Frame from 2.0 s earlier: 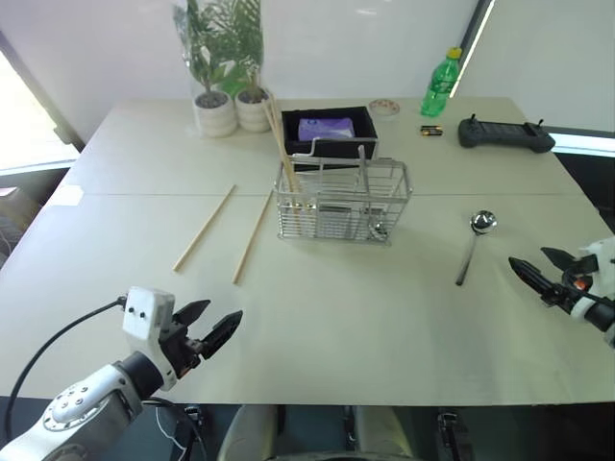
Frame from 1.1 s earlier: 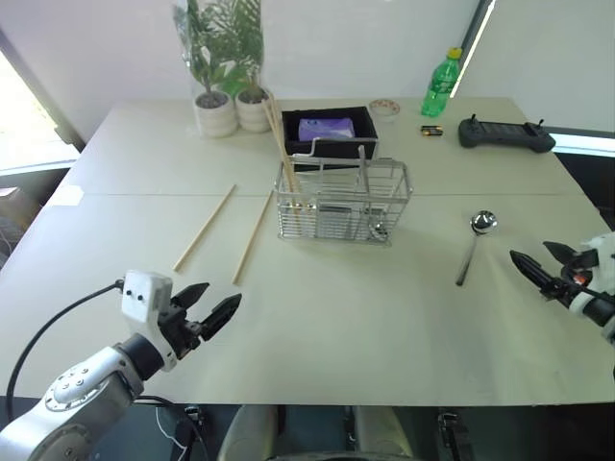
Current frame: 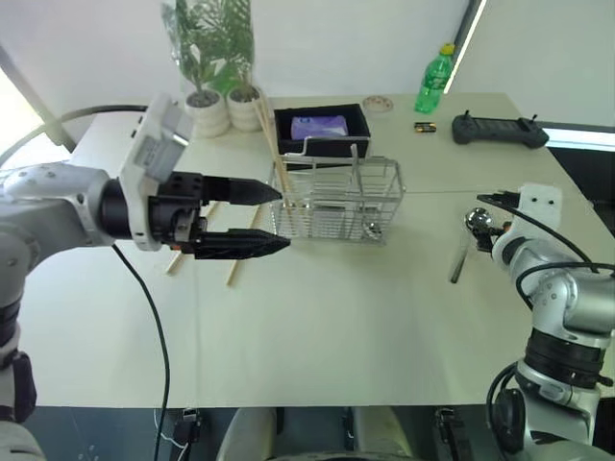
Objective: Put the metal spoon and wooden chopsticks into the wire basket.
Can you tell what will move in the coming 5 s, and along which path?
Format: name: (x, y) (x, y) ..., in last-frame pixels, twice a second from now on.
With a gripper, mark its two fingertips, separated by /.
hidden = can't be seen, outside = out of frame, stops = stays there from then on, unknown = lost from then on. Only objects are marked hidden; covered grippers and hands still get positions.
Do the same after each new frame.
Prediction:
metal spoon: (469, 240) (463, 238) (463, 239) (462, 240) (422, 184) (382, 127) (361, 111) (365, 154) (369, 180) (376, 181) (377, 181)
wooden chopstick: (197, 229) (192, 231) (191, 231) (190, 231) (188, 232) (187, 232) (185, 232) (185, 232) (187, 232) (192, 229) (191, 229)
wooden chopstick: (247, 237) (242, 238) (241, 238) (240, 238) (238, 239) (237, 239) (235, 239) (236, 239) (237, 239) (242, 237) (242, 236)
left gripper: (283, 196)/(291, 242) (284, 183)/(292, 229) (285, 179)/(294, 224) (285, 175)/(295, 221) (279, 173)/(289, 217) (272, 170)/(284, 213) (264, 166)/(278, 208) (245, 156)/(263, 190) (217, 154)/(238, 177) (217, 181)/(228, 192) (213, 206)/(219, 209)
right gripper: (471, 229)/(493, 225) (464, 236)/(482, 233) (461, 236)/(475, 234) (459, 235)/(468, 234) (418, 178)/(426, 177) (376, 122)/(384, 120) (357, 92)/(368, 85) (381, 79)/(409, 44) (401, 120)/(428, 64) (397, 176)/(420, 126) (397, 204)/(421, 160)

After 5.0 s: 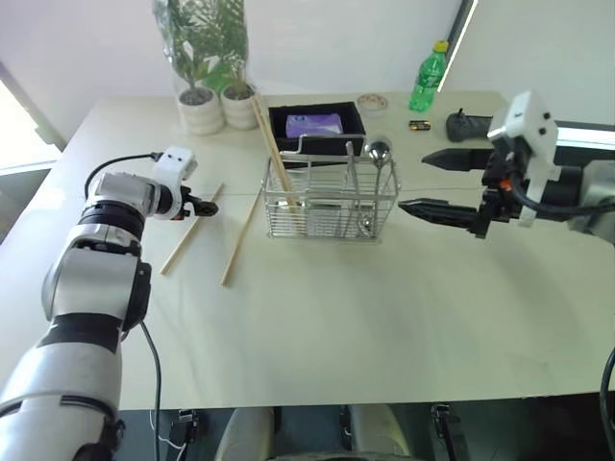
wooden chopstick: (191, 229) (193, 228) (195, 228) (193, 228) (196, 228) (194, 230) (188, 180) (267, 35) (318, 88) (311, 169) (310, 170)
left gripper: (213, 206)/(219, 209) (211, 204)/(217, 206) (206, 203)/(210, 205) (209, 203)/(219, 206) (209, 206)/(222, 211) (208, 206)/(212, 207) (194, 150)/(199, 152) (272, 0)/(278, 0) (323, 61)/(331, 63) (304, 59)/(337, 62) (242, 72)/(266, 74)
right gripper: (397, 204)/(421, 160) (401, 201)/(427, 158) (401, 193)/(428, 150) (401, 186)/(430, 145) (402, 182)/(430, 142) (403, 182)/(431, 143) (403, 200)/(429, 158) (406, 220)/(429, 177) (413, 208)/(440, 167) (415, 202)/(444, 163) (415, 210)/(441, 171)

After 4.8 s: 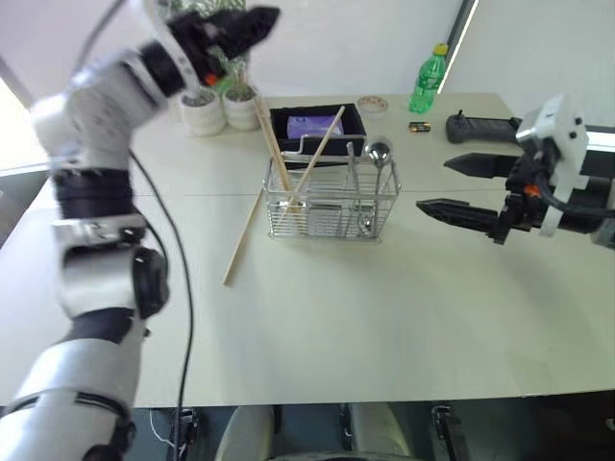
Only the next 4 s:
wooden chopstick: (243, 236) (246, 235) (247, 235) (243, 235) (227, 173) (247, 73) (300, 112) (302, 147) (299, 149)
left gripper: (248, 12)/(281, 10) (234, 163)/(243, 170) (244, 191)/(254, 197) (249, 209)/(257, 213) (232, 150)/(237, 153) (243, 30)/(250, 32) (289, 33)/(315, 40) (269, 78)/(299, 105) (223, 132)/(246, 168)
right gripper: (415, 204)/(443, 164) (414, 220)/(439, 181) (414, 216)/(442, 178) (412, 216)/(442, 177) (412, 217)/(441, 178) (413, 214)/(442, 176) (413, 211)/(442, 174) (426, 218)/(455, 183) (442, 230)/(471, 196)

